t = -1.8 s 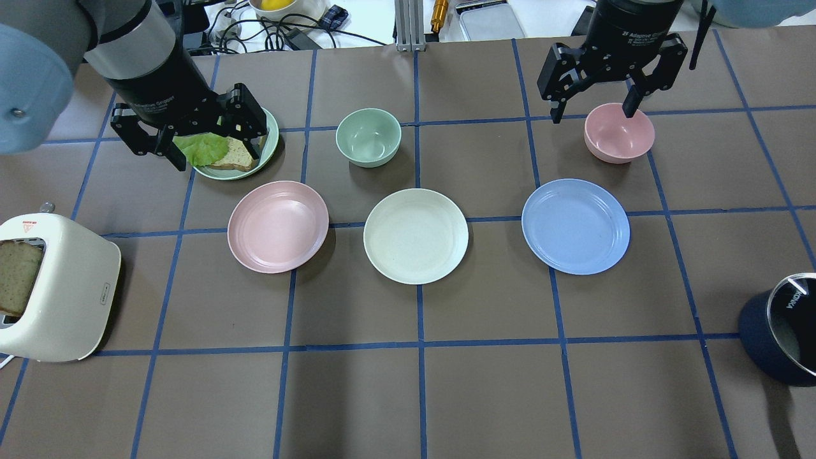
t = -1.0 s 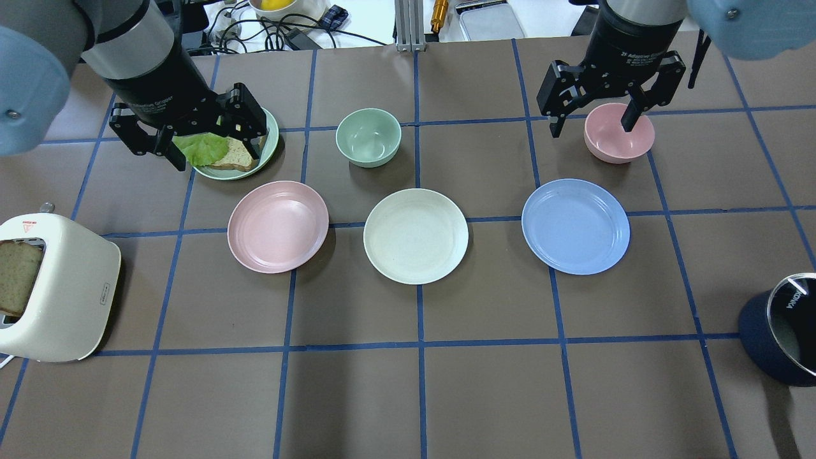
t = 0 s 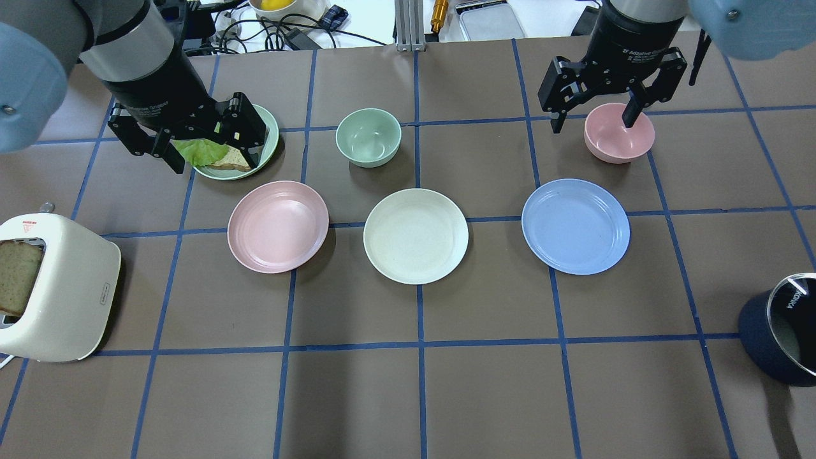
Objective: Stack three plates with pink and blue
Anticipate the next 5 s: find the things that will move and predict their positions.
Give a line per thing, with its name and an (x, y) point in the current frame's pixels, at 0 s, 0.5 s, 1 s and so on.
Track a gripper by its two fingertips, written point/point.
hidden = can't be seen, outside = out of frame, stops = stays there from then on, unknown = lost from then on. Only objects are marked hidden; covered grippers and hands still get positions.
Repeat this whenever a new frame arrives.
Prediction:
robot's left gripper: (185, 168)/(253, 163) (186, 168)/(253, 163) (189, 170)/(256, 164) (193, 172)/(259, 166) (201, 174)/(265, 168) (245, 186)/(300, 171) (293, 214)/(340, 198) (300, 222)/(342, 212) (308, 222)/(338, 215) (320, 219)/(322, 218) (328, 196)/(331, 195)
robot's right gripper: (557, 128)/(623, 123) (558, 128)/(623, 123) (558, 128)/(624, 123) (559, 128)/(624, 123) (568, 125)/(634, 121) (572, 122)/(637, 118) (575, 120)/(640, 115) (579, 120)/(644, 115) (599, 121)/(663, 116) (616, 125)/(679, 122) (619, 127)/(681, 124)

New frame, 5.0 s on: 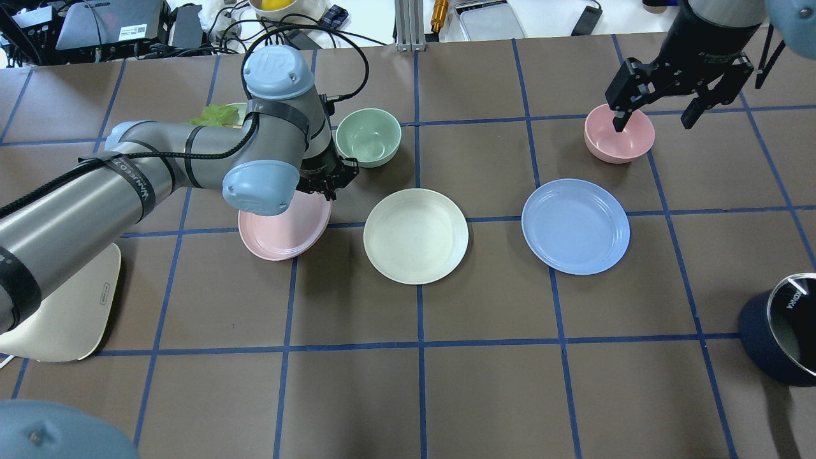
pink plate: (284, 215) (329, 202) (354, 209) (378, 220) (401, 230) (409, 233) stops
robot's left gripper: (330, 194)/(333, 193) (369, 176)/(371, 175) (426, 185)/(428, 185) (447, 200)/(449, 199) (449, 209)/(454, 208) (434, 201)/(468, 191) (372, 167)/(423, 154) (271, 159)/(329, 151) (229, 146)/(293, 134) (202, 151)/(270, 138) (193, 151)/(261, 138)
robot's right gripper: (619, 128)/(682, 125) (630, 137)/(691, 135) (633, 151)/(691, 149) (637, 166)/(693, 166) (634, 179)/(684, 178) (626, 196)/(672, 192) (620, 210)/(656, 207) (611, 213)/(645, 210) (606, 216)/(637, 213) (606, 218)/(633, 216) (610, 216)/(621, 216)

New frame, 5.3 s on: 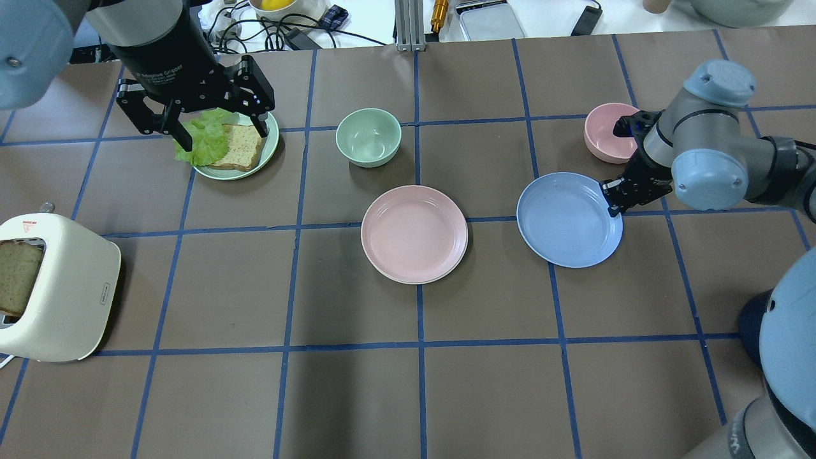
blue plate: (570, 219) (569, 208) (565, 202) (559, 184) (524, 177) (490, 180) (467, 195) (444, 212) (434, 217) (425, 223) (415, 229)
robot's right gripper: (612, 212)/(616, 212) (614, 200)/(617, 200) (612, 194)/(615, 194) (610, 176)/(612, 176) (575, 172)/(577, 173) (538, 178)/(540, 178) (512, 191)/(514, 192) (497, 210)/(499, 210) (486, 223)/(489, 223) (474, 227)/(476, 228) (467, 229)/(469, 229)

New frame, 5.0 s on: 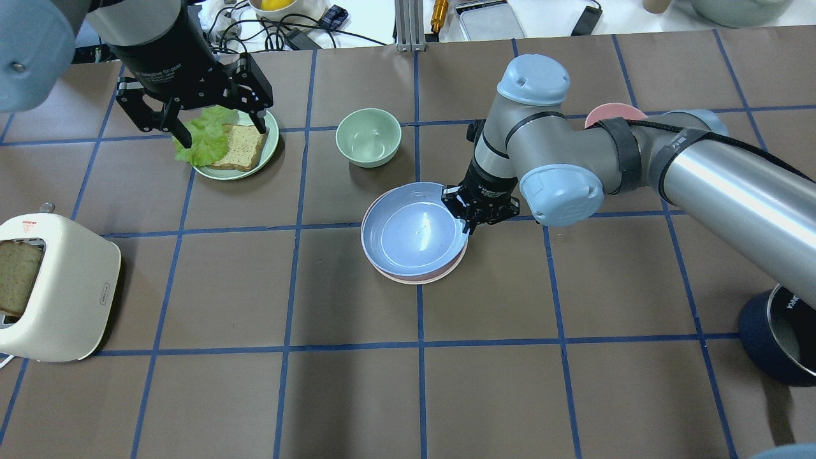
robot's right gripper: (467, 229)/(469, 229) (466, 229)/(468, 229) (465, 228)/(468, 229) (465, 227)/(467, 228) (461, 225)/(471, 227) (452, 205)/(485, 212) (455, 165)/(491, 170) (488, 140)/(526, 140) (533, 118)/(578, 114) (543, 116)/(606, 109) (539, 129)/(603, 123)

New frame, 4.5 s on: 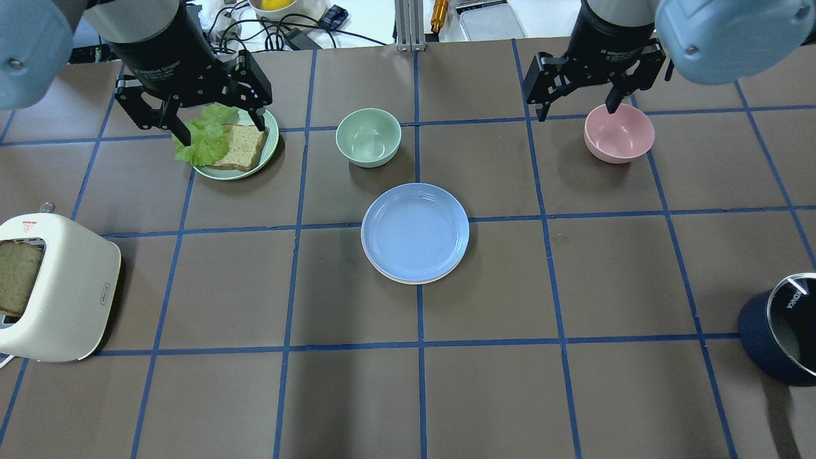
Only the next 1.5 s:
robot's right gripper: (543, 116)/(606, 109) (539, 128)/(604, 123) stops

